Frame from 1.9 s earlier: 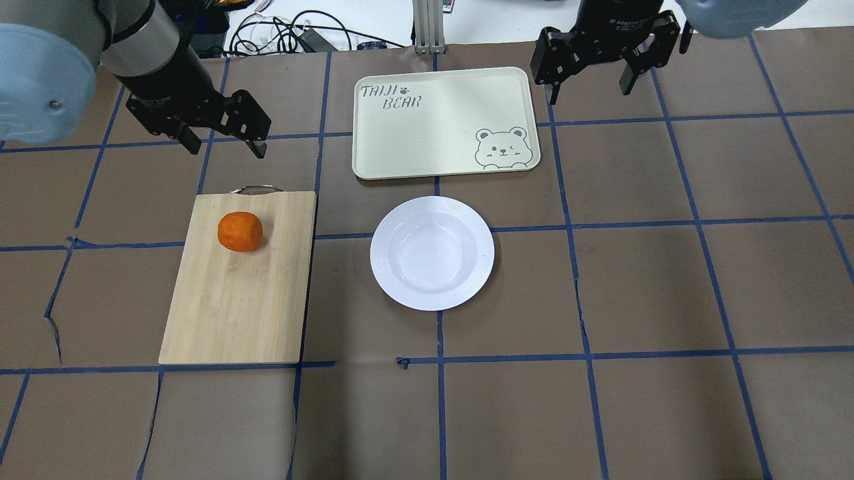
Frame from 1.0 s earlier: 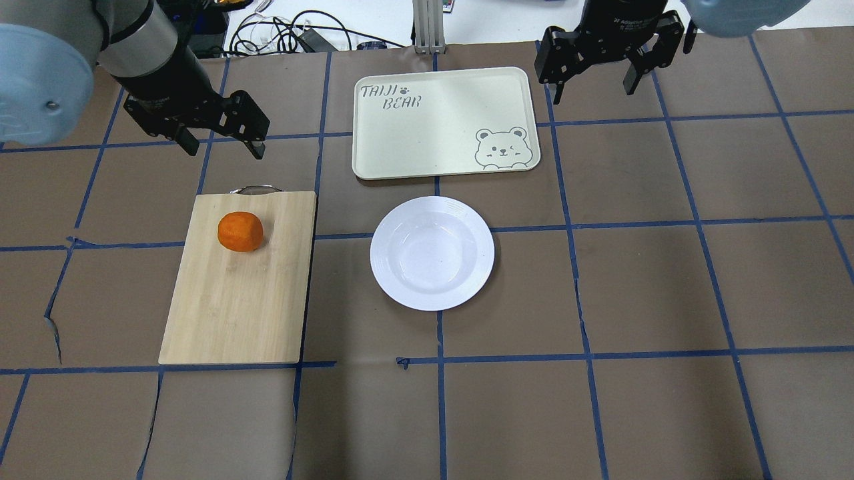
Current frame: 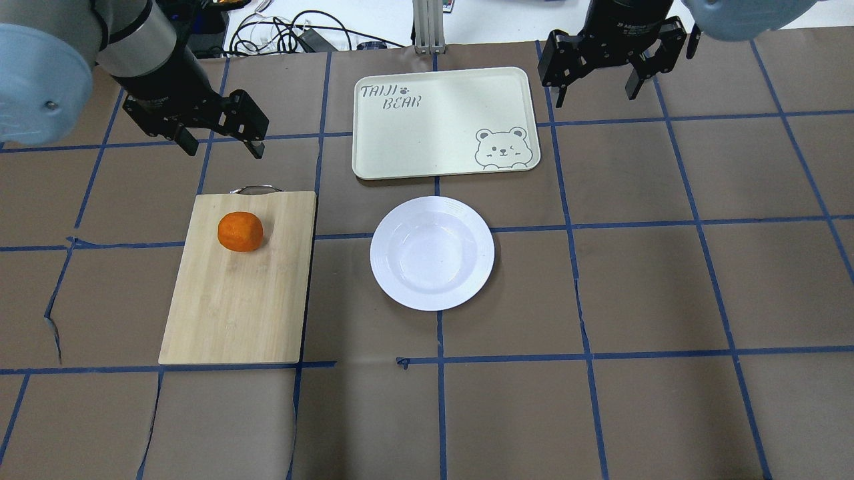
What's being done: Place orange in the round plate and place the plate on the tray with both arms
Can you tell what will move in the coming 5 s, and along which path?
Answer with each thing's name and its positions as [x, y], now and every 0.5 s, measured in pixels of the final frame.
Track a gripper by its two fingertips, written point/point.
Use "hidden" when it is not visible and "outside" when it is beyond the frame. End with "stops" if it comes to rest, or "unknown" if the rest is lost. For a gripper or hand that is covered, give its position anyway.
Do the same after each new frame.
orange: [240, 232] [240, 232] [240, 232] [240, 232] [240, 232] [240, 232] [240, 232] [240, 232] [237, 227] [281, 187] [366, 202]
robot's left gripper: [197, 151]/[258, 153] [196, 151]/[257, 153] [194, 151]/[255, 153] [195, 152]/[256, 153] [191, 164]/[248, 164] [186, 197]/[236, 194] [206, 216]/[252, 213] [222, 232]/[264, 228] [227, 230]/[261, 225] [260, 193]/[295, 182] [349, 207]/[384, 191]

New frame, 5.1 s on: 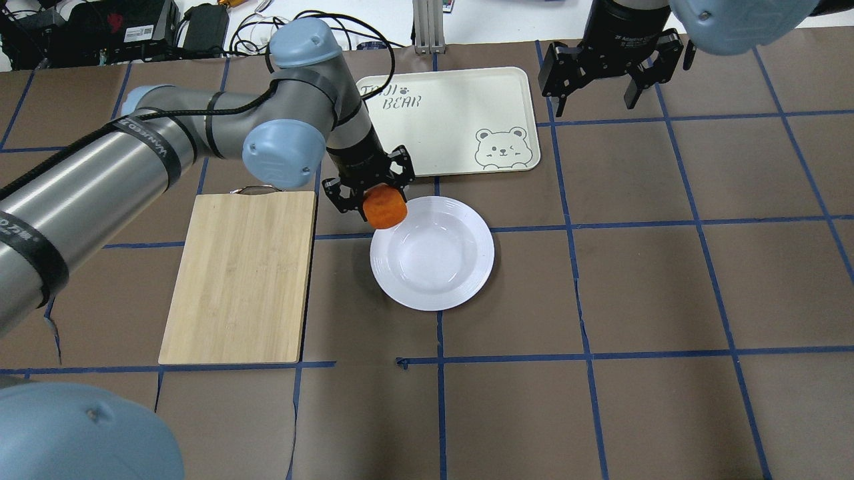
orange: [384, 207] [415, 233] [422, 241] [422, 242] [423, 244] [423, 244] [423, 244] [423, 244] [421, 244] [417, 243] [421, 229]
robot's left gripper: [365, 215]/[399, 199] [398, 241]/[432, 226] [373, 209]/[419, 190] [250, 147]/[303, 131] [191, 128]/[245, 108] [188, 120]/[246, 99] [210, 134]/[270, 119] [203, 151]/[266, 140] [193, 154]/[257, 145] stops
robot's right gripper: [559, 111]/[624, 105] [559, 114]/[624, 107] [559, 115]/[624, 108] [545, 120]/[607, 116] [525, 151]/[582, 150] [484, 202]/[531, 210] [465, 236]/[507, 247] [454, 239]/[495, 254] [450, 245]/[487, 259] [464, 252]/[480, 258] [468, 249]/[474, 251]

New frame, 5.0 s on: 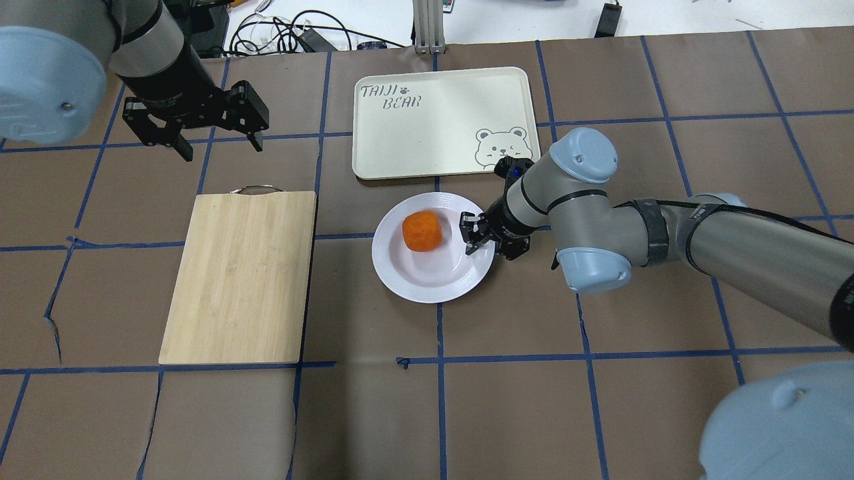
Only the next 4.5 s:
orange: [422, 231] [414, 213] [405, 184] [399, 154] [407, 122] [417, 108] [426, 112] [434, 115] stops
white round plate: [434, 247] [434, 226] [429, 193] [426, 159] [430, 127] [439, 113] stops
robot's left gripper: [193, 156]/[257, 146] [194, 156]/[257, 147] [194, 157]/[257, 148] [191, 164]/[254, 156] [193, 166]/[257, 157] [203, 168]/[266, 158] [201, 167]/[264, 158] [196, 168]/[260, 163] stops
robot's right gripper: [468, 249]/[475, 252] [468, 230]/[470, 231] [463, 187]/[465, 188] [456, 152]/[458, 153] [457, 114]/[459, 116] [468, 115]/[470, 116] [480, 103]/[500, 117] [500, 86]/[540, 104] [551, 75]/[608, 78] [572, 83]/[643, 80]

